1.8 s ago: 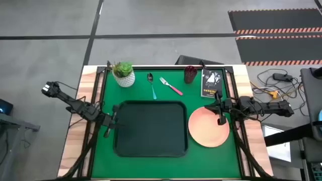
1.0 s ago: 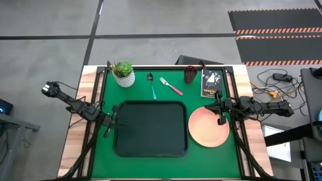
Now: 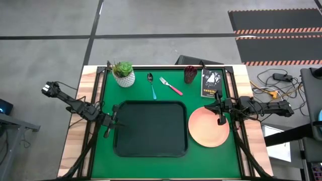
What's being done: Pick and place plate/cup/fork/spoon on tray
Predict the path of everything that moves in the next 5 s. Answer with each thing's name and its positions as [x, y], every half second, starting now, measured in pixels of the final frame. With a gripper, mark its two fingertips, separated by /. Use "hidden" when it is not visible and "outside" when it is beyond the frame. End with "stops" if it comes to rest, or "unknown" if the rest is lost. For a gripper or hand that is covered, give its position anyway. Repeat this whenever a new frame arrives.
left gripper: [126, 126]/[126, 125] [125, 126]/[125, 125] [122, 123]/[122, 122] [114, 114]/[114, 113] [110, 109]/[110, 108] [127, 102]/[127, 101] [148, 95]/[148, 94] [165, 88]/[164, 87] [181, 81]/[180, 79] [187, 78]/[186, 77] [187, 76]/[187, 74]
right gripper: [204, 107]/[204, 106] [204, 107]/[204, 106] [204, 107]/[204, 106] [205, 106]/[205, 105] [209, 103]/[209, 102] [215, 99]/[215, 98] [218, 98]/[218, 97] [219, 99]/[219, 98] stops

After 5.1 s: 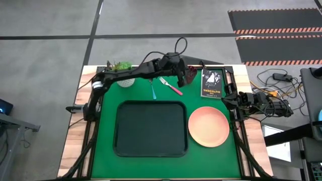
dark red cup: [190, 74] [190, 74] [190, 74] [190, 74] [190, 74] [188, 74] [187, 74] [186, 73] [185, 72] [177, 82] [159, 104]
left gripper: [187, 75]/[187, 73] [188, 76]/[186, 73] [189, 77]/[185, 74] [189, 76]/[183, 74] [188, 76]/[183, 74] [186, 76]/[182, 75] [184, 76]/[181, 75] [183, 75]/[181, 74] [182, 73]/[181, 72] [174, 82]/[173, 81] [156, 103]/[155, 102]

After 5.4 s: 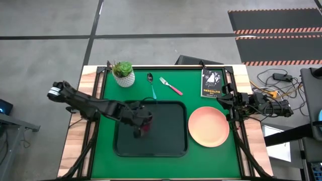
dark red cup: [145, 122] hidden hidden hidden hidden [130, 112] stops
left gripper: [142, 121]/[141, 119] [134, 116]/[132, 114] [129, 113]/[126, 112] [131, 113]/[126, 110] [136, 111]/[134, 105] [143, 108]/[145, 102] [145, 100]/[145, 95] [143, 94]/[142, 90] [144, 89]/[142, 85] [144, 86]/[142, 82] [144, 89]/[142, 85]
right gripper: [216, 99]/[216, 98] [216, 99]/[216, 98] [216, 99]/[216, 98] [216, 99]/[216, 98] [214, 98]/[214, 97] [208, 95]/[208, 94] [201, 93]/[201, 92] [188, 92]/[188, 91] [178, 90]/[179, 88] [171, 88]/[174, 85] [170, 90]/[174, 86]

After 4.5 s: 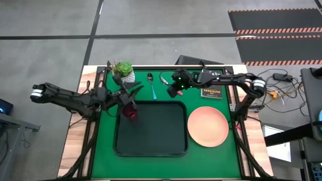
pink-handled fork: [171, 86] [171, 86] [171, 86] [171, 86] [171, 86] [169, 97] [166, 111] [170, 120] [175, 127] [178, 125] [178, 126]
right gripper: [171, 88]/[174, 85] [170, 90]/[174, 86] [170, 90]/[175, 86] [171, 90]/[175, 87] [172, 89]/[174, 87] [170, 100]/[172, 99] [167, 114]/[169, 113] [171, 123]/[172, 122] [174, 130]/[176, 129] [177, 129]/[179, 128] [176, 129]/[180, 128]

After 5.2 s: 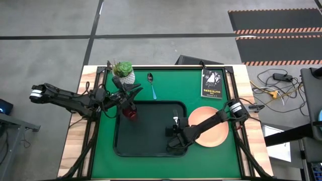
left gripper: [143, 88]/[141, 84] [143, 88]/[141, 84] [143, 88]/[141, 84] [143, 88]/[141, 84] [143, 88]/[141, 84] [143, 88]/[141, 84] [147, 91]/[145, 87] [156, 84]/[154, 81] [157, 84]/[154, 81] [156, 86]/[151, 84] [155, 88]/[149, 86]
right gripper: [175, 129]/[181, 128] [171, 128]/[177, 127] [166, 115]/[172, 113] [165, 117]/[171, 115] [165, 119]/[170, 117] [162, 125]/[167, 122] [170, 127]/[173, 124] [183, 111]/[184, 109] [189, 106]/[189, 105] [192, 105]/[192, 104] [194, 105]/[194, 103]

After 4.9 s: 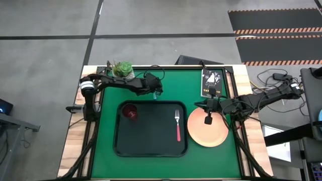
teal-handled spoon: [152, 86] [152, 86] [152, 86] [153, 85] [156, 83] [164, 98] [164, 96] [164, 96] [163, 98] [162, 102] [161, 106]
left gripper: [155, 88]/[149, 86] [155, 88]/[149, 87] [154, 89]/[149, 88] [152, 88]/[151, 88] [155, 87]/[153, 87] [162, 103]/[160, 103] [162, 101]/[160, 101] [162, 101]/[160, 101] [161, 103]/[160, 102] [160, 106]/[159, 106] [159, 110]/[157, 110]
right gripper: [194, 105]/[194, 103] [194, 105]/[194, 103] [194, 105]/[194, 103] [195, 104]/[195, 103] [201, 102]/[201, 100] [203, 102]/[203, 100] [201, 103]/[201, 101] [201, 103]/[201, 101] [201, 102]/[201, 100] [202, 100]/[202, 99] [202, 99]/[202, 97]

